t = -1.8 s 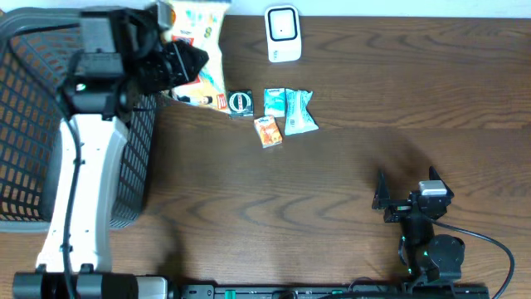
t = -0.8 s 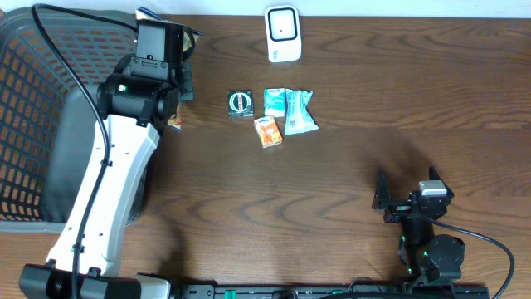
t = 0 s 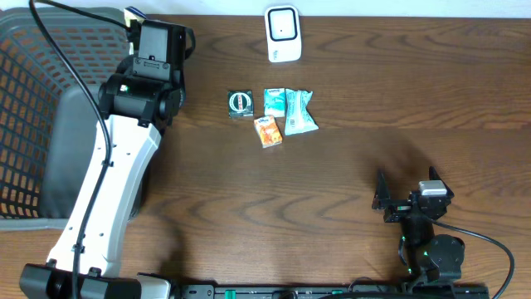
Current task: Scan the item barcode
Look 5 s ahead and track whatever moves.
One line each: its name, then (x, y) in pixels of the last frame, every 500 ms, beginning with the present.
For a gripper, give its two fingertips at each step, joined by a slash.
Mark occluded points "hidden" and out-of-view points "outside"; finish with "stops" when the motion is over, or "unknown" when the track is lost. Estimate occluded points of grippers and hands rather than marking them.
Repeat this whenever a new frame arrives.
yellow snack bag: (149, 71) (166, 95) (148, 104) (140, 108) (135, 109) (163, 102) (189, 124) (196, 134) stops
grey plastic basket: (63, 118) (63, 118) (62, 118) (58, 119) (53, 119) stops
robot's left gripper: (141, 76)/(145, 75) (160, 100)/(164, 100) (138, 112)/(141, 111) (128, 116)/(132, 115) (119, 119)/(123, 119) (161, 100)/(165, 99) (182, 115)/(189, 112) (203, 124)/(221, 119) (175, 122)/(211, 116) (177, 135)/(209, 125) (179, 136)/(204, 127)

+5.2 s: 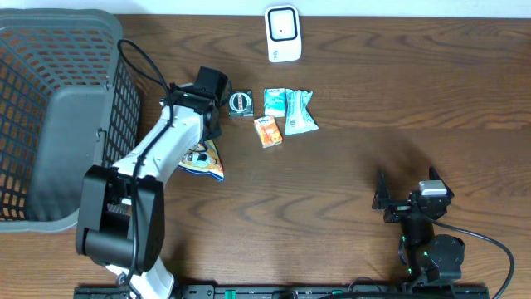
yellow snack bag: (196, 138) (197, 139) (216, 140) (230, 150) (236, 152) stops
robot's left gripper: (180, 135)/(196, 129) (194, 140)/(195, 140) (218, 139)/(219, 139) (228, 146)/(241, 140) (220, 114)/(238, 109) (104, 89)/(154, 66) (1, 99)/(32, 51) (19, 91)/(56, 54) (25, 91)/(63, 56) stops
robot's right gripper: (380, 170)/(426, 167) (380, 170)/(426, 167) (380, 170)/(426, 167) (380, 170)/(426, 167) (380, 170)/(426, 167) (380, 170)/(426, 167) (380, 170)/(426, 167) (380, 170)/(426, 167) (396, 168)/(444, 155) (411, 153)/(480, 135) (334, 92)/(371, 66)

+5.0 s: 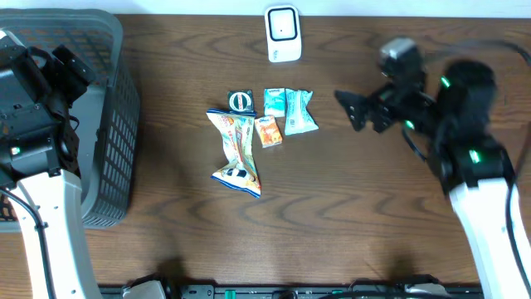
robot's right gripper: (334, 92)/(371, 66) (301, 106)/(326, 99) (298, 94)/(321, 99) (293, 62)/(317, 65) (311, 55)/(348, 61) (297, 84)/(329, 91) (295, 91)/(328, 97) (289, 97)/(323, 101) (292, 97)/(326, 101) (294, 95)/(329, 99) (295, 94)/(326, 96)

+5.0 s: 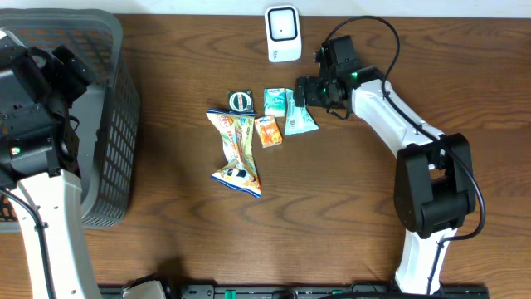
light teal wipes packet: (300, 112) (299, 113) (300, 115) (320, 84) (306, 76) (298, 77) (301, 76) (305, 76) (309, 76) (315, 77) (318, 79)
robot's right gripper: (295, 94)/(326, 96) (294, 106)/(308, 107) (296, 108)/(296, 108) (325, 71)/(325, 71) (296, 69)/(296, 69) (294, 68)/(294, 68) (299, 67)/(299, 67) (302, 67)/(302, 67) (311, 68)/(311, 68) stops

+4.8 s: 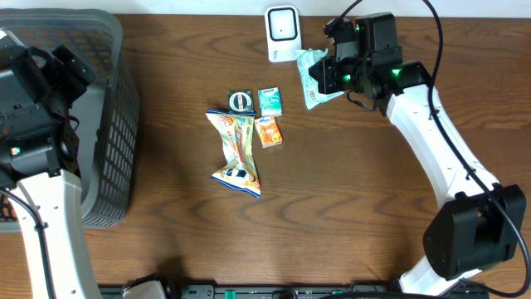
light teal wipes packet: (318, 78) (319, 81) (320, 84) (321, 86) (339, 97) (353, 108) hidden (324, 126) (326, 126) (328, 127) (340, 126)
robot's right gripper: (312, 70)/(312, 70) (310, 74)/(310, 74) (316, 76)/(316, 76) (316, 79)/(316, 79) (335, 88)/(336, 88) (350, 101)/(350, 101) (340, 116)/(350, 112) (304, 117)/(316, 112) (317, 106)/(342, 99) (325, 117)/(345, 117) (328, 120)/(328, 120)

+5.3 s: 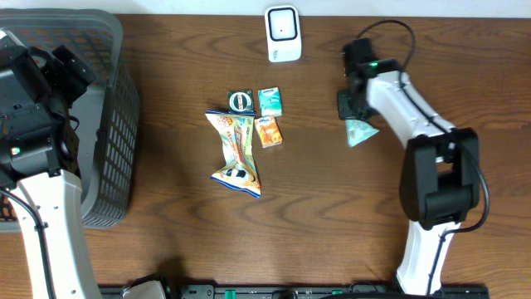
light teal wipes packet: (358, 122) (348, 112) (345, 124) (345, 125) (344, 125) hidden hidden hidden (280, 16) (299, 17) (360, 22)
robot's right gripper: (356, 112)/(356, 112) (358, 109)/(358, 109) (309, 123)/(324, 117) (342, 105)/(367, 102) (342, 121)/(353, 121) (331, 93)/(333, 93) (302, 7)/(304, 7) outside (284, 8)/(286, 8) (292, 9)/(294, 9) (424, 18)/(426, 19)

